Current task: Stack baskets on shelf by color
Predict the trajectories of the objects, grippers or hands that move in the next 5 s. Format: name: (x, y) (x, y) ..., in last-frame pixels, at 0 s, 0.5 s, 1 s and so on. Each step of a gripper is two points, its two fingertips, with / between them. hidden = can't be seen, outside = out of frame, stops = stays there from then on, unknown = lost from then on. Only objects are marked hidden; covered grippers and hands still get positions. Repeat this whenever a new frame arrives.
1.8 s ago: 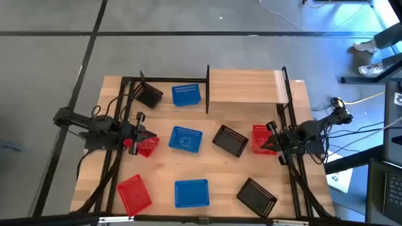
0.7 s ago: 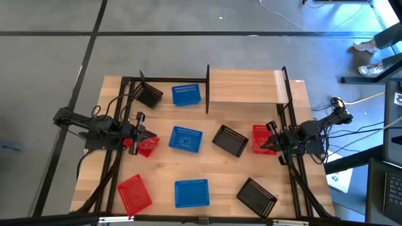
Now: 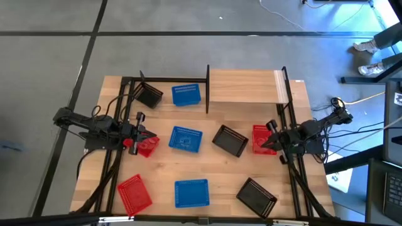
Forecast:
red plastic basket: (264, 139) (264, 139) (264, 139) (264, 139) (264, 139) (264, 139) (265, 139) (268, 137) (269, 133) (272, 120) (274, 102)
robot's right gripper: (261, 146)/(261, 146) (256, 125)/(256, 125) (265, 130)/(265, 130) (271, 141)/(273, 140) (265, 135)/(271, 134) (252, 143)/(258, 143) (253, 145)/(259, 146) (256, 146)/(259, 146) (258, 140)/(258, 140) (260, 128)/(260, 128) (264, 98)/(264, 98)

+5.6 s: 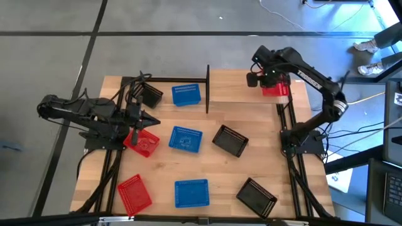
robot's left gripper: (160, 122)/(160, 122) (160, 121)/(160, 121) (160, 121)/(160, 121) (160, 121)/(160, 121) (161, 112)/(161, 113) (160, 106)/(161, 110) (160, 106)/(161, 111) (160, 106)/(161, 111) (160, 115)/(161, 119) (154, 121)/(154, 126) (156, 131)/(155, 135)
robot's right gripper: (263, 88)/(263, 88) (263, 90)/(263, 90) (264, 88)/(266, 88) (259, 77)/(261, 77) (244, 98)/(246, 96) (244, 134)/(245, 131) (239, 133)/(241, 132) (238, 133)/(240, 131) (238, 136)/(240, 134) stops

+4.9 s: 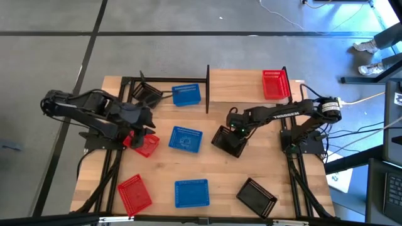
black plastic basket: (229, 141) (227, 139) (230, 118) (239, 91) (241, 88) (243, 86) (244, 84) (245, 85) (246, 84) stops
robot's left gripper: (156, 129)/(156, 134) (156, 131)/(156, 136) (157, 130)/(157, 135) (169, 110)/(169, 115) (170, 107)/(171, 112) (170, 106)/(171, 112) (170, 106)/(171, 112) (170, 107)/(171, 112) (169, 103)/(171, 108) stops
robot's right gripper: (236, 137)/(238, 136) (236, 138)/(236, 138) (241, 115)/(241, 115) (251, 92)/(251, 92) (255, 84)/(255, 84) (254, 86)/(254, 86) (255, 83)/(258, 83) (224, 82)/(226, 81) (227, 91)/(229, 90) (230, 86)/(232, 86) (225, 84)/(227, 83)

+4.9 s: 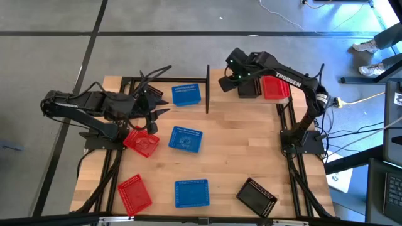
blue plastic basket: (185, 139) (185, 139) (185, 139) (185, 139) (185, 139) (184, 138) (186, 122) (192, 92) (199, 87) (198, 90) (197, 94)
robot's left gripper: (169, 104)/(170, 109) (165, 117)/(165, 121) (170, 136)/(170, 141) (176, 146)/(175, 150) (177, 148)/(176, 152) (177, 150)/(177, 150) (177, 131)/(177, 131) (188, 101)/(188, 101) (194, 100)/(194, 100) (194, 105)/(194, 105) (194, 107)/(194, 107)
robot's right gripper: (228, 85)/(231, 84) (218, 88)/(219, 86) (223, 112)/(222, 109) (225, 131)/(224, 128) (225, 131)/(224, 128) (225, 131)/(224, 128) (227, 127)/(226, 124) (228, 115)/(228, 111) (222, 111)/(222, 105) (211, 108)/(212, 100) (209, 108)/(209, 102)

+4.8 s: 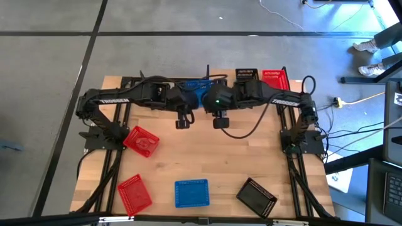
blue plastic basket: (197, 94) (197, 94) (198, 94) (215, 86) (224, 82) (225, 83) (224, 83) (223, 85) stops
robot's left gripper: (194, 107)/(194, 107) (194, 105)/(194, 106) (194, 101)/(195, 105) (191, 96)/(192, 100) (187, 94)/(187, 98) (182, 92)/(182, 96) (180, 90)/(180, 94) (178, 91)/(179, 95) (177, 91)/(178, 95) (157, 100)/(158, 104) (147, 123)/(149, 126)
robot's right gripper: (209, 109)/(209, 101) (209, 106)/(209, 106) (212, 107)/(212, 107) (218, 101)/(218, 101) (221, 90)/(221, 90) (217, 88)/(217, 88) (216, 90)/(216, 90) (214, 89)/(216, 89) (209, 84)/(212, 83) (204, 109)/(206, 106) (213, 145)/(212, 141)

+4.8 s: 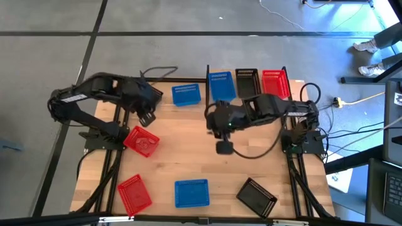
red plastic basket: (141, 141) (141, 141) (141, 141) (141, 141) (140, 141) (139, 140) (139, 139) (140, 139) (144, 138) (154, 135) (164, 132)
robot's left gripper: (150, 110)/(151, 112) (154, 140)/(156, 142) (155, 147)/(157, 149) (155, 147)/(157, 149) (155, 148)/(157, 150) (154, 146)/(156, 148) (152, 146)/(154, 147) (149, 148)/(151, 149) (151, 147)/(153, 149) (151, 149)/(152, 150) (159, 143)/(159, 143)
robot's right gripper: (208, 135)/(208, 131) (219, 145)/(218, 141) (221, 144)/(220, 140) (222, 143)/(221, 139) (222, 143)/(221, 139) (221, 141)/(220, 137) stops

